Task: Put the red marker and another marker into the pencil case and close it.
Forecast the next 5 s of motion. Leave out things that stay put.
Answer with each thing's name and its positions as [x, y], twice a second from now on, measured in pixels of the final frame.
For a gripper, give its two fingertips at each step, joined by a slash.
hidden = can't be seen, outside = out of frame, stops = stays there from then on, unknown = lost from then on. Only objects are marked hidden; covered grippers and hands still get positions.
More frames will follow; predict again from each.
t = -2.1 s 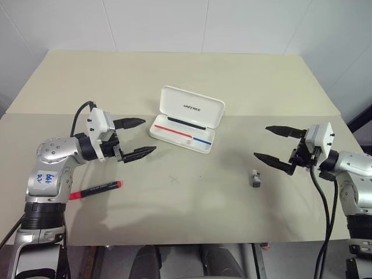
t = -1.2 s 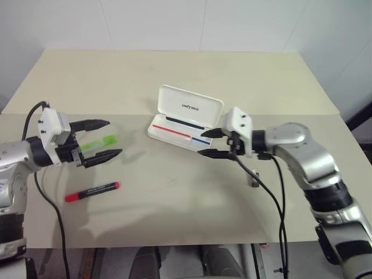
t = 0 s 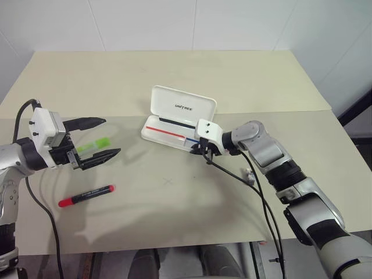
white pencil case: [179, 119] [181, 137] [181, 156] [181, 156] [181, 152] [182, 155] [181, 160] stops
left gripper: [106, 120]/[121, 149] [113, 128]/[123, 159] [117, 142]/[123, 174] [117, 142]/[122, 174] [117, 140]/[122, 171] [119, 141]/[124, 172] [127, 140]/[131, 171] [127, 139]/[131, 170] [127, 140]/[132, 170] [99, 169]/[95, 201] [90, 182]/[87, 212]
right gripper: [191, 147]/[189, 152] [199, 164]/[198, 169] [205, 182]/[204, 187] [202, 179]/[202, 188] [198, 170]/[199, 187] [201, 177]/[201, 195] [199, 186]/[203, 203] [197, 177]/[204, 206] [202, 164]/[207, 196] [210, 132]/[215, 170] [211, 129]/[214, 167]

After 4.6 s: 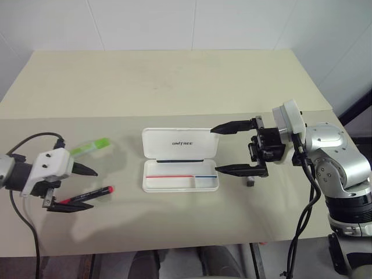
red and black marker: [86, 196] [86, 196] [88, 193] [92, 187] [124, 175] [166, 163] [182, 164] [186, 165] stops
green highlighter: [89, 148] [89, 148] [89, 148] [89, 148] [92, 146] [97, 144] [97, 144] [97, 144] hidden [97, 144] [97, 144]
left gripper: [98, 175]/[94, 206] [89, 184]/[85, 214] [87, 186]/[85, 208] [92, 183]/[90, 194] [124, 170]/[123, 179] [165, 160]/[165, 168] [181, 158]/[180, 170] [186, 153]/[185, 172] [162, 146]/[160, 171] [112, 137]/[114, 163] [90, 135]/[95, 157]
right gripper: [210, 131]/[214, 169] [211, 129]/[214, 166] [213, 129]/[214, 166] [214, 131]/[215, 167] [225, 129]/[224, 163] [239, 132]/[233, 164] [243, 134]/[235, 166] [241, 131]/[233, 164] [230, 125]/[224, 159] [215, 118]/[212, 156] [215, 118]/[210, 155]

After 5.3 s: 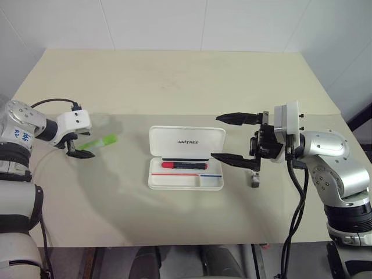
green highlighter: [97, 144] [97, 144] [98, 143] [101, 143] [156, 171] [177, 173] [178, 178] stops
left gripper: [91, 134]/[95, 156] [90, 138]/[94, 154] [91, 140]/[94, 150] [93, 139]/[94, 151] [148, 166]/[146, 179] [170, 167]/[169, 178] [171, 170]/[168, 184] [177, 163]/[172, 185] [181, 154]/[175, 183] [169, 148]/[162, 180] [155, 149]/[151, 180]
right gripper: [216, 119]/[210, 155] [217, 116]/[211, 153] [221, 119]/[215, 156] [227, 130]/[223, 166] [230, 148]/[227, 183] [235, 149]/[228, 181] [235, 148]/[228, 180] [239, 145]/[230, 177] [254, 151]/[242, 175] [280, 169]/[260, 180] [274, 173]/[253, 177]

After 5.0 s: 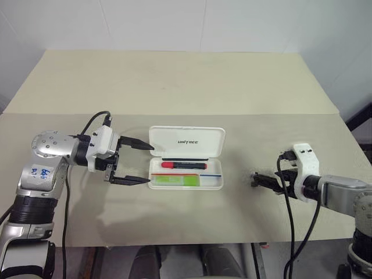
white pencil case: [187, 158] [187, 158] [187, 158] [187, 158] [187, 158] [187, 158] [187, 158] [187, 158] [187, 158] [187, 161] [187, 170]
small grey and white eraser: [255, 178] [253, 180] [251, 174] [233, 173] [212, 180] [210, 183] stops
left gripper: [155, 149]/[151, 180] [155, 148]/[151, 180] [153, 147]/[149, 179] [151, 148]/[147, 180] [150, 151]/[146, 183] [150, 151]/[147, 183] [145, 148]/[144, 176] [134, 142]/[134, 159] [132, 136]/[132, 138] [148, 131]/[149, 133] [164, 141]/[164, 144]
right gripper: [274, 173]/[253, 177] [266, 172]/[246, 176] [253, 167]/[244, 172] [227, 168]/[227, 175] [206, 176]/[207, 183] [204, 168]/[204, 184] [211, 147]/[210, 177] [233, 137]/[231, 169] [237, 134]/[235, 167] [235, 131]/[232, 162] [234, 130]/[230, 161]

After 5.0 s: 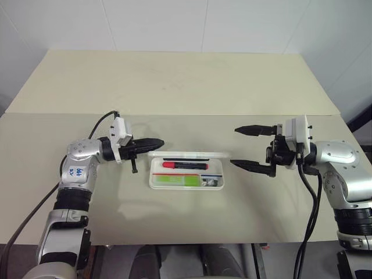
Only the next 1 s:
left gripper: [164, 141]/[164, 144] [177, 169]/[177, 171] [173, 152]/[174, 159]

